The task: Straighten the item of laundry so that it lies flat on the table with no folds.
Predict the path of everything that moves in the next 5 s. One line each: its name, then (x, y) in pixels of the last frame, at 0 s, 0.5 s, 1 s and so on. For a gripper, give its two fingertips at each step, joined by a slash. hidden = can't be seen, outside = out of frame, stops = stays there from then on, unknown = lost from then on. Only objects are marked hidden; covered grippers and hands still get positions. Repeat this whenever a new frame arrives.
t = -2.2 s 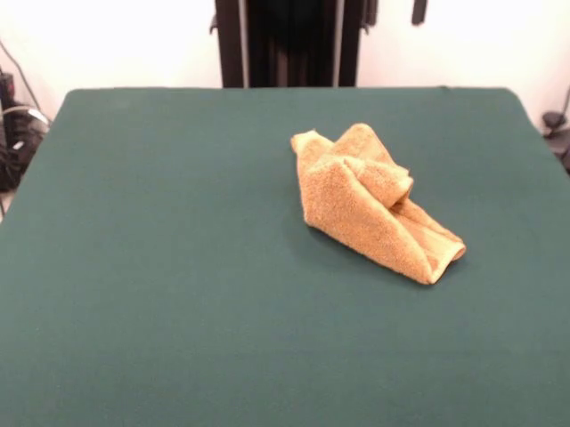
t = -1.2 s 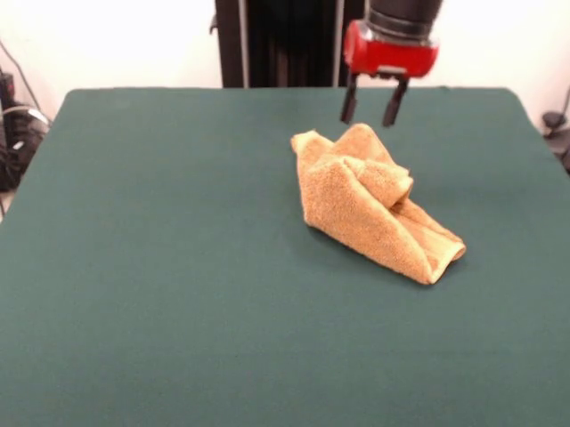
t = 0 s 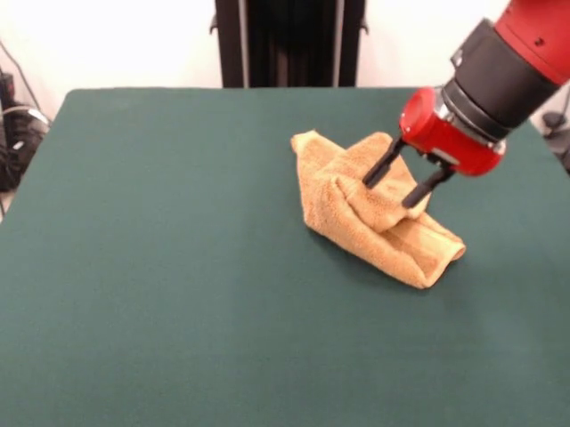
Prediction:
orange towel: (374, 206) (374, 206) (374, 206) (374, 206) (374, 206) (373, 207) (374, 208) (365, 207) (293, 221) (207, 240) (222, 238)
gripper: (405, 207)/(376, 192) (401, 235)/(373, 217) (416, 239)/(388, 219) (418, 239)/(392, 218) (408, 244)/(384, 223) (386, 230)/(386, 230) (384, 227)/(384, 227) (352, 215)/(352, 215) (100, 228)/(100, 228) (59, 239)/(28, 235) (117, 259)/(82, 260)

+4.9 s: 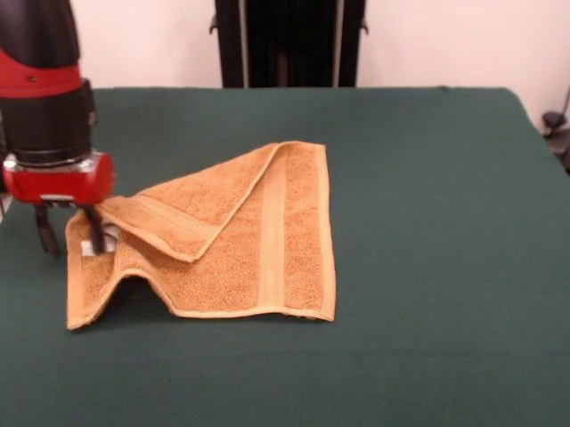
orange towel: (217, 238) (239, 237) (230, 238) stops
gripper: (100, 255)/(66, 255) (192, 258)/(155, 261) (297, 218)/(264, 224) (300, 186)/(266, 188) (239, 201)/(205, 197) (234, 216)/(205, 207) (238, 213)/(213, 198) (216, 215)/(193, 199) (202, 216)/(179, 198) (214, 220)/(189, 202) (230, 223)/(204, 204)

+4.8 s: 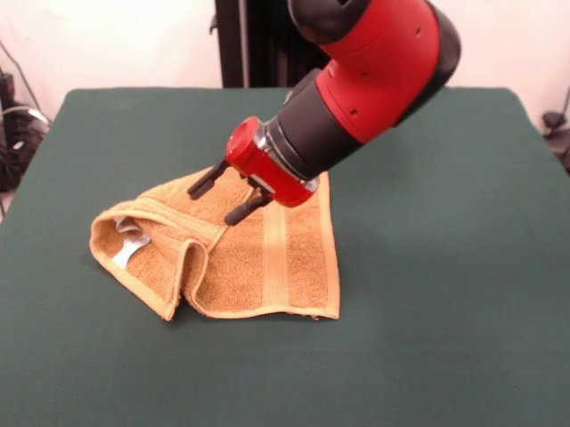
gripper: (223, 222)/(198, 202) (234, 227)/(208, 208) (236, 239)/(211, 222) (232, 245)/(208, 227) (233, 245)/(209, 227) (233, 245)/(209, 227) (226, 243)/(202, 225) (176, 212)/(148, 190) (153, 201)/(123, 177) (155, 202)/(125, 179) (168, 208)/(139, 186)

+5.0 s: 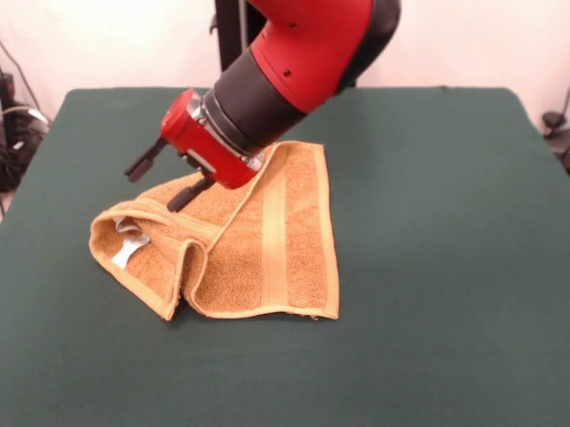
gripper: (170, 209)/(140, 186) (210, 227)/(181, 206) (226, 237)/(197, 216) (227, 241)/(200, 222) (227, 241)/(200, 223) (227, 241)/(201, 222) (226, 242)/(201, 223) (225, 241)/(200, 222) (223, 241)/(199, 221) (221, 239)/(197, 220) (219, 240)/(195, 221)

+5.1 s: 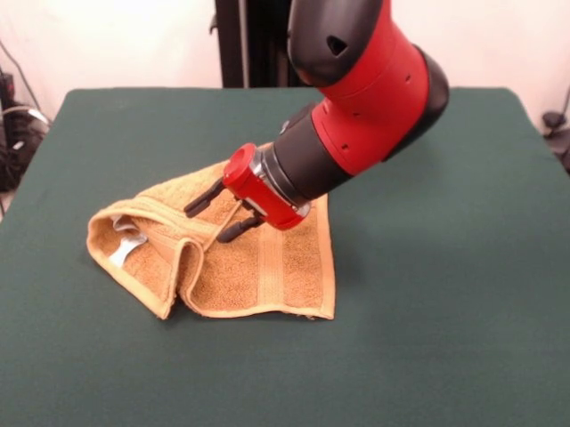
orange towel: (225, 238) (223, 238) (213, 237) (204, 235) (198, 234) (195, 234) (194, 233) (187, 228) (173, 207) (169, 197) (168, 197)
gripper: (218, 240)/(194, 220) (211, 238)/(187, 219) (182, 237)/(158, 218) (153, 233)/(128, 213) (125, 223)/(125, 223) (120, 223)/(120, 223) (122, 221)/(122, 221) (133, 185)/(133, 185) (135, 124)/(135, 124) (144, 104)/(120, 88) (152, 110)/(128, 96)

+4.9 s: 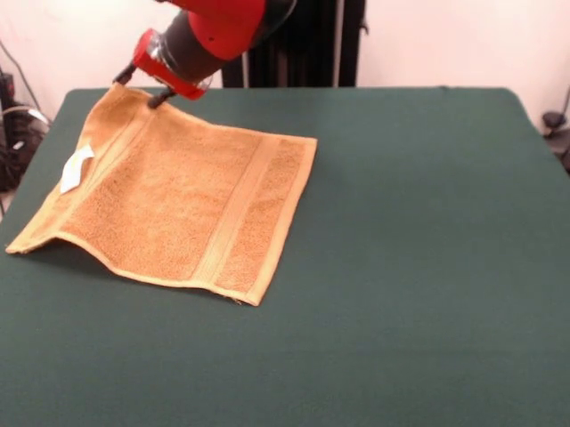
gripper: (149, 106)/(125, 91) (154, 106)/(130, 92) (165, 45)/(140, 30) (170, 31)/(144, 16) (179, 108)/(179, 108) (199, 150)/(199, 150) (187, 177)/(187, 177) (171, 203)/(171, 203) stops

